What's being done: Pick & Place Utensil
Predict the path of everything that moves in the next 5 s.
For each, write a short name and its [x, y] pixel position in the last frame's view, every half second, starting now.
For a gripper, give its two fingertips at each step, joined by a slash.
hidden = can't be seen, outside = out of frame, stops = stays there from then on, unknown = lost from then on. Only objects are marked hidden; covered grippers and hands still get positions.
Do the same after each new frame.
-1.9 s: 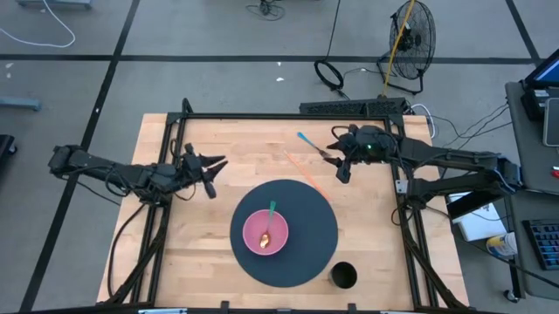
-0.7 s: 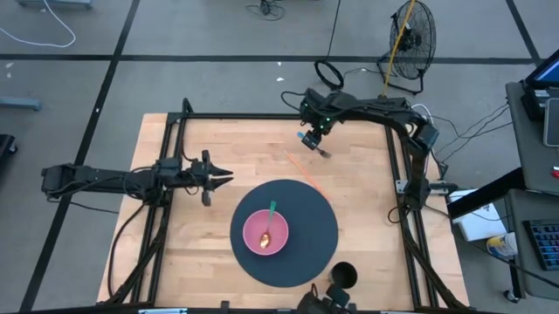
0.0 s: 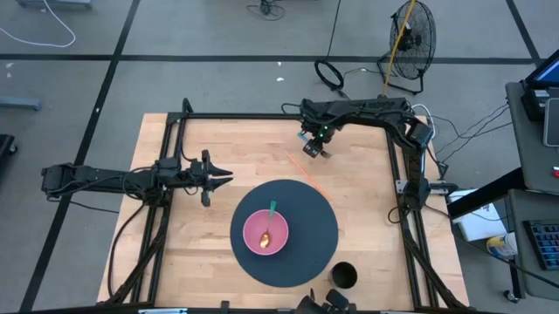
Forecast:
fork with blue handle: [314, 146] [314, 146] [314, 146] [314, 146] [312, 145] [309, 143] [306, 140] [302, 142] [292, 162] [283, 181] [282, 182]
robot's left gripper: [233, 174]/[233, 179] [233, 174]/[233, 179] [233, 174]/[233, 179] [233, 174]/[233, 179] [233, 174]/[233, 179] [233, 174]/[233, 179] [233, 173]/[233, 178] [233, 175]/[233, 180] [245, 182]/[245, 188] [269, 183]/[269, 189] [278, 183]/[278, 190]
robot's right gripper: [314, 148]/[319, 142] [312, 146]/[317, 140] [315, 148]/[319, 143] [317, 150]/[320, 147] [319, 149]/[319, 149] [319, 149]/[319, 148] [315, 143]/[315, 143] [307, 143]/[307, 143] [294, 159]/[294, 159] [290, 182]/[290, 182] [288, 185]/[288, 185]

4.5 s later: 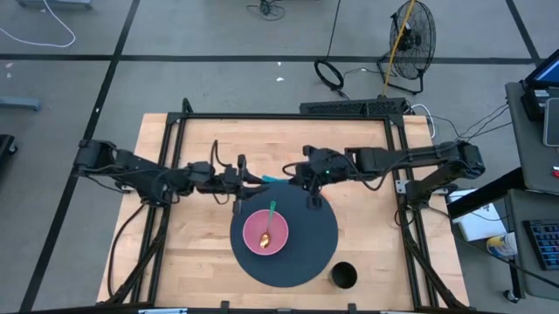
fork with blue handle: [283, 181] [282, 182] [280, 183] [279, 184] [279, 184] [279, 187] [279, 193] [269, 204] [263, 213] [262, 219] [263, 223]
robot's left gripper: [269, 183]/[269, 189] [278, 183]/[278, 190] [278, 174]/[278, 189] [278, 180]/[278, 186] [278, 182]/[278, 184] [278, 185]/[278, 186] [277, 191]/[277, 192] [272, 200]/[272, 201] [261, 210]/[261, 211] [261, 216]/[261, 217] [263, 222]/[263, 222]
robot's right gripper: [290, 182]/[290, 182] [288, 185]/[288, 185] [286, 185]/[286, 185] [284, 185]/[284, 184] [284, 185]/[284, 185] [285, 186]/[284, 184] [286, 189]/[286, 181] [287, 192]/[286, 178] [301, 168]/[304, 155] [324, 152]/[330, 140] [323, 156]/[329, 145]

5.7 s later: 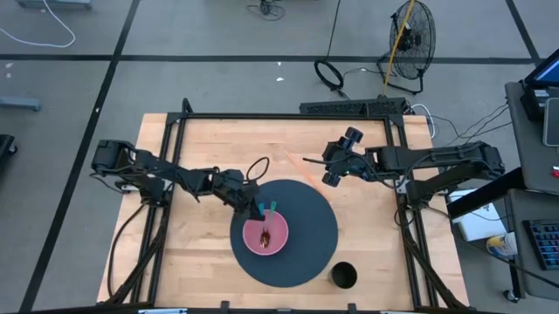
robot's left gripper: [265, 218]/[265, 220] [264, 213]/[263, 217] [264, 206]/[262, 215] [265, 201]/[264, 211] [269, 194]/[268, 205] [249, 179]/[248, 191] [239, 176]/[238, 189] stops
robot's right gripper: [323, 154]/[328, 143] [323, 154]/[328, 143] [322, 154]/[327, 143] [320, 158]/[325, 147] [320, 158]/[325, 147] [323, 195]/[322, 182] [341, 238]/[338, 225] [347, 260]/[342, 247] [342, 272]/[337, 258] [340, 268]/[337, 255] [341, 262]/[340, 257]

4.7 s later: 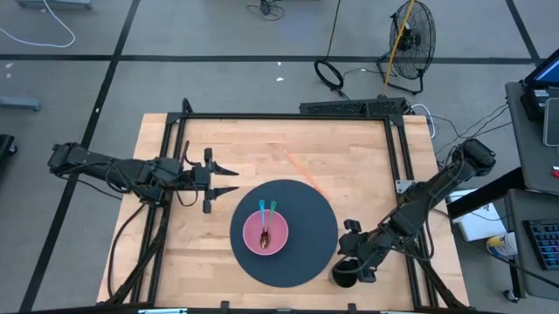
black cup: [343, 275] [345, 273] [344, 272] [343, 263] [335, 244] [326, 228] [308, 222] stops
robot's right gripper: [341, 265]/[339, 255] [341, 260]/[340, 259] [341, 259]/[341, 259] [340, 248]/[340, 248] [337, 218]/[337, 218] [321, 214]/[321, 214] [303, 210]/[303, 210] [299, 215]/[298, 215] stops

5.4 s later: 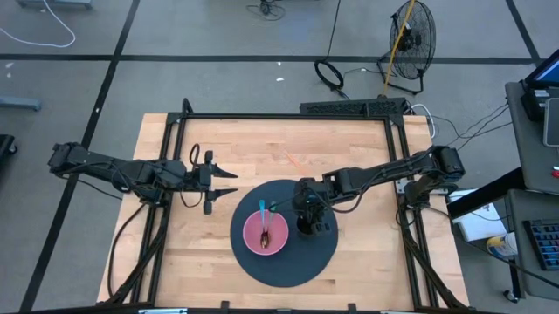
robot's right gripper: [302, 215]/[301, 213] [302, 216]/[300, 210] [308, 211]/[306, 202] [311, 160]/[314, 153] [294, 138]/[297, 132] [289, 143]/[292, 138] [288, 152]/[291, 145] [292, 157]/[297, 150] [294, 161]/[299, 154] [293, 166]/[297, 160] [306, 166]/[307, 164]

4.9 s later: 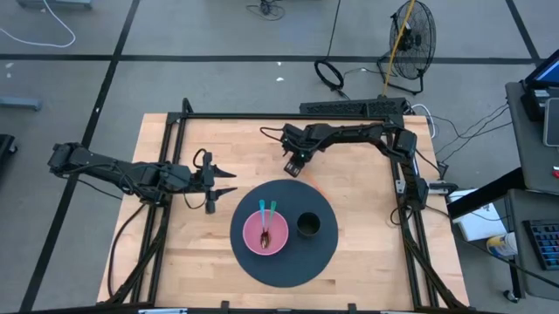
orange straw: [307, 175] [318, 173] [324, 171] [322, 154] [322, 147] [320, 162] [316, 181] [341, 181] [345, 184] [339, 190] [332, 196]
robot's right gripper: [303, 165]/[305, 162] [313, 168]/[313, 167] [312, 164]/[312, 164] [308, 147]/[308, 146] [309, 141]/[309, 141] [302, 157]/[302, 157] [304, 186]/[304, 186] [337, 181]/[337, 181] [352, 180]/[352, 180] [350, 181]/[350, 181] [335, 192]/[335, 192]

